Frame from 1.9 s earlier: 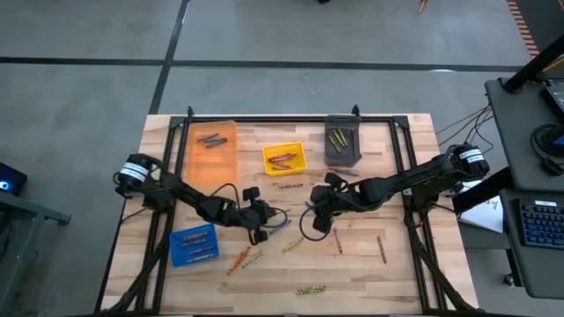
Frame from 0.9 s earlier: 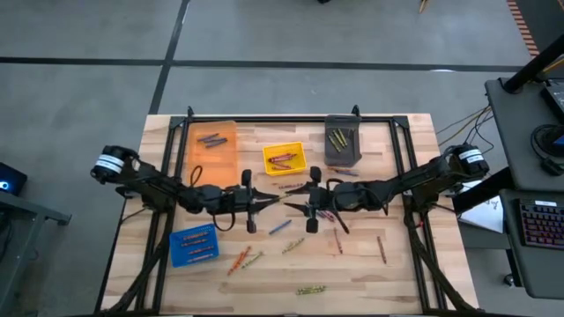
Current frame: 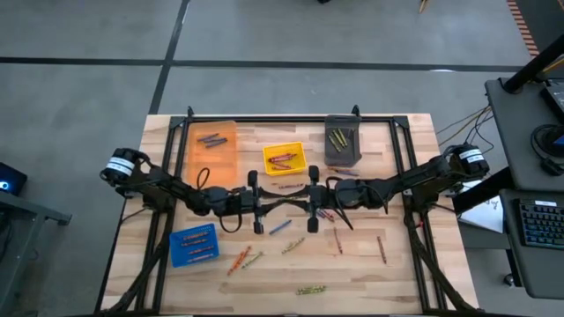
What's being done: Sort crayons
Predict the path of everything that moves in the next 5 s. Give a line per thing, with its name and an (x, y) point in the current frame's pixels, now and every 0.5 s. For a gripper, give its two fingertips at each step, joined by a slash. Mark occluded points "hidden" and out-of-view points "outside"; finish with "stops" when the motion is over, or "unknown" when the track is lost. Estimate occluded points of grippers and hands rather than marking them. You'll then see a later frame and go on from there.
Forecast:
green crayon: (285, 199) (288, 181) hidden hidden hidden hidden hidden (338, 139) stops
robot's left gripper: (285, 197)/(286, 201) (284, 189)/(286, 199) (282, 182)/(285, 192) (281, 178)/(285, 188) (281, 176)/(284, 186) (281, 176)/(284, 186) (282, 181)/(285, 191) (289, 183)/(291, 193) (282, 185)/(282, 194) (282, 185)/(282, 194) (289, 184)/(289, 193)
robot's right gripper: (284, 198)/(284, 197) (289, 179)/(289, 179) (321, 139)/(321, 139) (342, 138)/(343, 138) (338, 144)/(341, 142) (337, 139)/(340, 136) (335, 140)/(337, 138) (329, 157)/(330, 154) (326, 166)/(327, 163) (328, 178)/(329, 175) (327, 182)/(328, 179)

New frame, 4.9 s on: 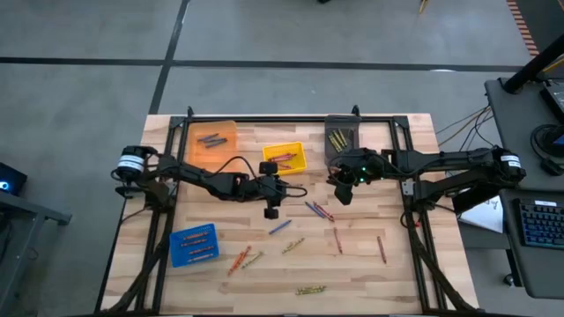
red crayon: (291, 186) (291, 186) (291, 186) (291, 186) (291, 186) (290, 177) (285, 158) (282, 147) (279, 153) (285, 150) (285, 157)
robot's left gripper: (288, 184)/(288, 194) (292, 184)/(293, 192) (290, 184)/(291, 193) (290, 190)/(291, 194) (290, 194)/(290, 194) (293, 193)/(293, 193) (285, 169)/(285, 169) (280, 148)/(280, 148) (277, 153)/(277, 153) (283, 149)/(283, 149) (284, 156)/(284, 156)
robot's right gripper: (327, 182)/(328, 179) (328, 181)/(329, 178) (328, 182)/(329, 179) (328, 182)/(329, 179) (328, 182)/(329, 179) (328, 182)/(329, 179) (326, 180)/(327, 177) (323, 150)/(325, 147) (326, 138)/(328, 135) stops

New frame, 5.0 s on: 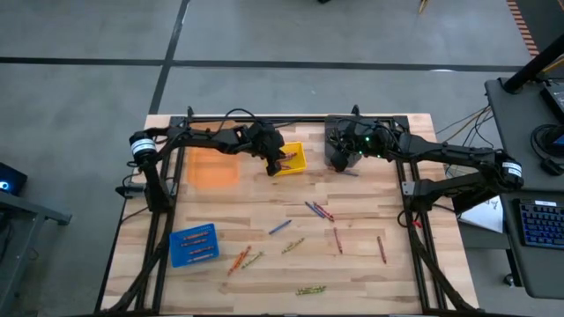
blue crayon: (347, 173) (347, 173) (347, 173) (347, 173) (347, 173) (347, 173) hidden hidden hidden hidden (318, 173)
robot's left gripper: (284, 156)/(284, 156) (283, 155)/(283, 156) (282, 154)/(283, 157) (285, 149)/(286, 152) (290, 163)/(291, 167) (292, 173)/(292, 177) (283, 164)/(283, 168) stops
robot's right gripper: (328, 142)/(330, 139) (328, 142)/(330, 139) (328, 142)/(330, 139) (325, 150)/(326, 148) (335, 176)/(337, 174) (356, 181)/(358, 179) (354, 181)/(356, 178) (354, 178)/(357, 174) (353, 180)/(356, 176) (353, 181)/(354, 180) (346, 187)/(346, 187)

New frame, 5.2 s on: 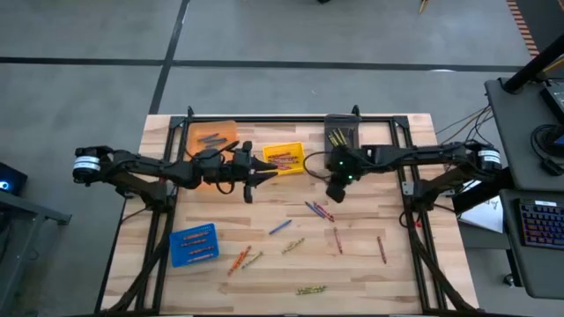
blue crayon: (318, 173) (287, 169) (289, 169) (291, 169) (291, 169) hidden hidden hidden hidden hidden hidden
robot's left gripper: (278, 168)/(278, 172) (271, 167)/(272, 175) (282, 162)/(283, 171) (292, 164)/(293, 172) (293, 168)/(293, 169) (282, 163)/(282, 164) (222, 149)/(222, 149) (210, 151)/(210, 151) (213, 146)/(213, 148) (215, 141)/(216, 144) (247, 138)/(249, 142)
robot's right gripper: (328, 184)/(328, 184) (291, 174)/(291, 174) (288, 176)/(288, 176) (288, 176)/(288, 176) (288, 176)/(288, 176) (290, 173)/(291, 168) (296, 166)/(298, 159) (298, 169)/(300, 162) (298, 169)/(300, 162) (299, 169)/(301, 163) (305, 183)/(308, 178)

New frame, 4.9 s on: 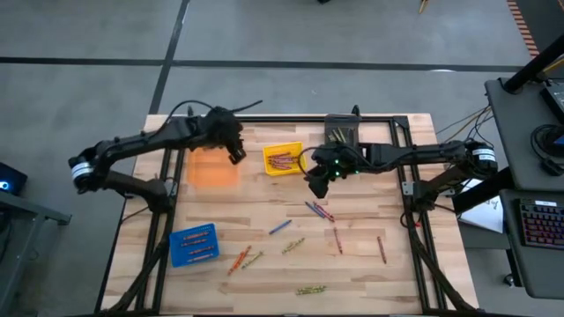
robot's left gripper: (240, 137)/(242, 140) (273, 158)/(274, 162) (274, 163)/(275, 167) (274, 163)/(274, 168) (274, 164)/(274, 168) (273, 164)/(274, 168) (274, 168)/(274, 173) (276, 184)/(276, 190) (275, 178)/(275, 183) (262, 164)/(263, 169) (251, 156)/(253, 161)
robot's right gripper: (305, 178)/(308, 173) (320, 207)/(323, 203) (336, 229)/(340, 226) (338, 235)/(343, 233) (338, 237)/(343, 234) (334, 238)/(338, 235) (333, 237)/(335, 234) (333, 235)/(333, 235) (308, 205)/(308, 205) (280, 158)/(280, 157) (277, 151)/(277, 150)

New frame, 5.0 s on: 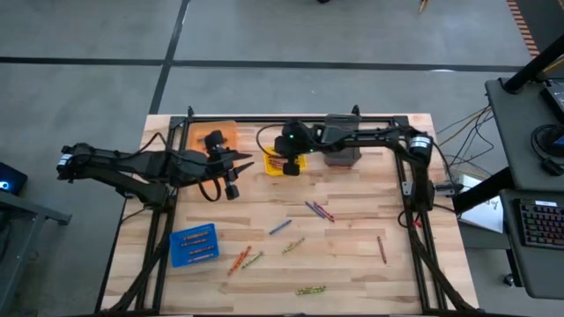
robot's left gripper: (251, 156)/(253, 161) (252, 157)/(254, 162) (252, 157)/(254, 162) (254, 157)/(255, 162) (257, 163)/(259, 167) (262, 173)/(263, 177) (271, 196)/(273, 205) (280, 210)/(283, 221) (279, 216)/(282, 227) (280, 220)/(282, 229) (280, 223)/(281, 227)
robot's right gripper: (277, 151)/(277, 150) (278, 153)/(278, 153) (279, 154)/(279, 153) (279, 154)/(280, 151) (295, 159)/(295, 156) (312, 186)/(313, 183) (320, 205)/(320, 202) (323, 215)/(323, 212) stops

